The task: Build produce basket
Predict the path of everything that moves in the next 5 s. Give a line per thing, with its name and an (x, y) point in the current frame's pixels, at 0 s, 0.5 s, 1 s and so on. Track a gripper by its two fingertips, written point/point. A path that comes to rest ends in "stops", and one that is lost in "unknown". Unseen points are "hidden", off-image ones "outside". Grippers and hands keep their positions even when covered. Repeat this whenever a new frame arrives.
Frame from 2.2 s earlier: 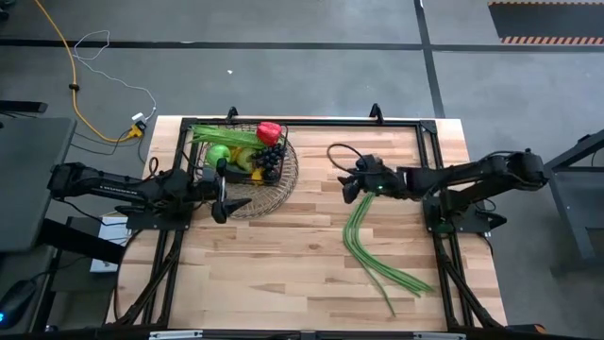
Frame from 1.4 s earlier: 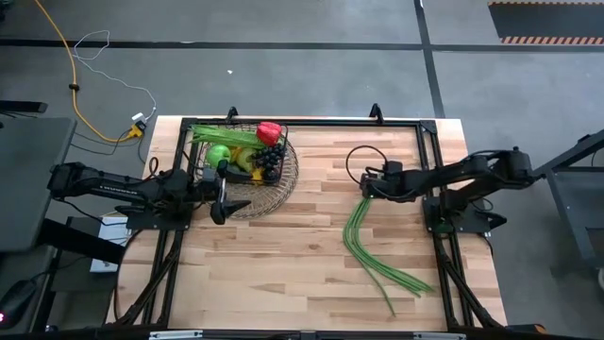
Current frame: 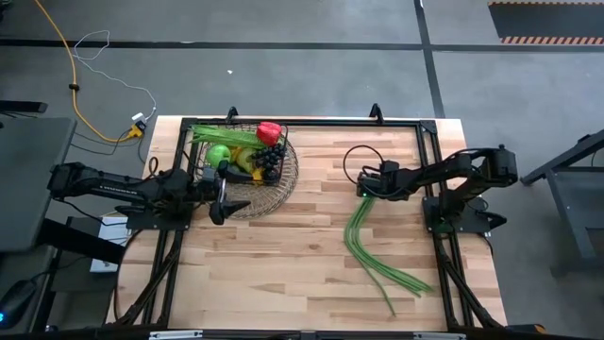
bundle of long green beans: (375, 248) (376, 246) (351, 213) (327, 206) (322, 206) (317, 207) (312, 207) (310, 205) (308, 203) (281, 191) (279, 191)
robot's left gripper: (253, 179)/(250, 203) (253, 177)/(250, 201) (252, 177)/(250, 201) (256, 175)/(254, 196) (269, 176)/(267, 197) (282, 177)/(283, 198) (289, 181)/(289, 197) (289, 187)/(289, 188) (284, 181)/(284, 182) (266, 172)/(266, 172) (267, 172)/(267, 172)
robot's right gripper: (374, 181)/(382, 183) (368, 169)/(369, 169) (311, 153)/(312, 152) (280, 170)/(281, 168) (267, 174)/(268, 173) (265, 176)/(266, 175) (265, 178)/(265, 177) (266, 179)/(266, 176) (280, 174)/(284, 159) (312, 202)/(317, 189) (305, 218)/(306, 203)

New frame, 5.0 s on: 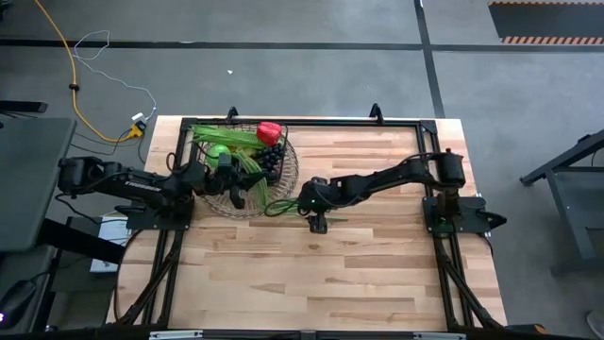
robot's right gripper: (305, 218)/(306, 203) (303, 216)/(306, 202) (302, 216)/(304, 201) (306, 214)/(308, 194) (313, 217)/(314, 198) (314, 225)/(314, 205) (321, 226)/(321, 206) (320, 207)/(322, 187) (320, 204)/(323, 185) (323, 208)/(323, 190) (324, 205)/(324, 199)

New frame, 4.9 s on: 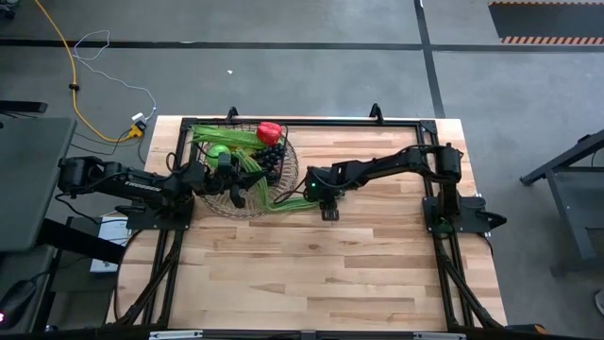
bundle of long green beans: (279, 191) (278, 188) (271, 175) (255, 161) (246, 155) (239, 154) stops
robot's left gripper: (267, 170)/(267, 171) (266, 168)/(266, 169) (275, 151)/(276, 151) (255, 138)/(255, 139) (249, 138)/(250, 138) (238, 141)/(239, 142) (236, 147)/(237, 148) (233, 144)/(234, 145) (228, 140)/(233, 145) (228, 136)/(235, 144) (226, 119)/(236, 128)
robot's right gripper: (324, 206)/(324, 197) (327, 201)/(327, 201) (321, 195)/(321, 195) (297, 167)/(297, 167) (268, 154)/(268, 153) (270, 137)/(270, 136) (256, 149)/(256, 148) (259, 154)/(259, 151) (259, 156)/(260, 150) stops

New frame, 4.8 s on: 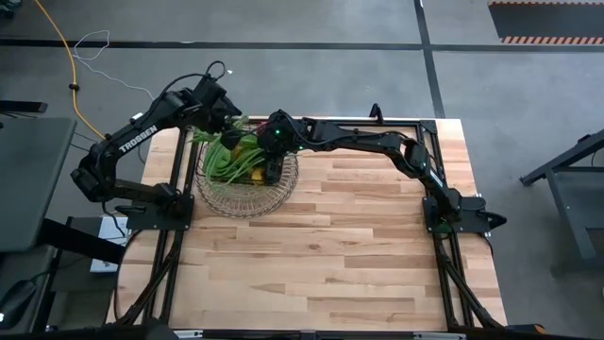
robot's left gripper: (226, 127)/(236, 135) (228, 117)/(238, 126) (227, 117)/(238, 126) (228, 117)/(238, 127) (235, 134)/(242, 146) (241, 174)/(244, 185) (240, 204)/(245, 217) (229, 216)/(237, 227) (234, 209)/(235, 210) (245, 199)/(245, 199) (253, 196)/(253, 196)
robot's right gripper: (260, 155)/(261, 149) (263, 151)/(264, 145) (275, 152)/(277, 140) (274, 159)/(275, 145) (300, 179)/(299, 165) (311, 177)/(311, 162) (332, 178)/(336, 164) (329, 184)/(334, 170) (328, 183)/(332, 170) (326, 187)/(331, 173) (326, 189)/(330, 175)

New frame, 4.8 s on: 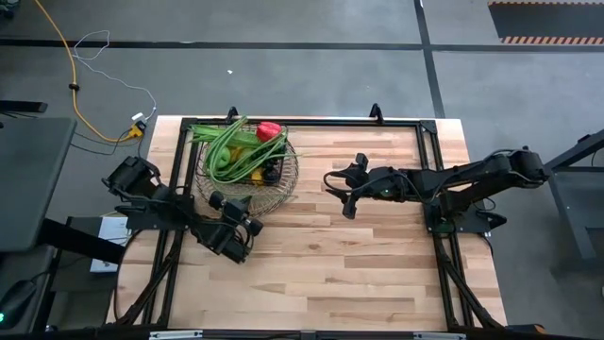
robot's left gripper: (251, 197)/(251, 197) (254, 195)/(254, 195) (251, 191)/(251, 191) (241, 163)/(241, 163) (245, 209)/(245, 209) (238, 202)/(238, 202) (246, 190)/(246, 190) (248, 190)/(248, 190) (255, 191)/(255, 191) (237, 156)/(237, 156) (240, 163)/(240, 163)

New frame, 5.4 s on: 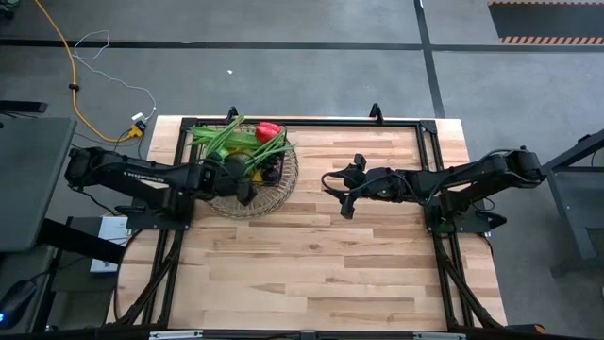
robot's left gripper: (244, 173)/(244, 173) (251, 166)/(251, 166) (258, 162)/(258, 162) (241, 183)/(241, 183) (233, 184)/(233, 184) (238, 189)/(238, 189) stops
robot's right gripper: (324, 189)/(328, 175) (324, 189)/(328, 175) (324, 189)/(328, 175) (323, 191)/(327, 178) (324, 188)/(329, 175) (344, 192)/(349, 179) (369, 184)/(371, 178) (374, 186)/(374, 186) (376, 192)/(376, 192) (374, 200)/(374, 200) (374, 201)/(374, 201)

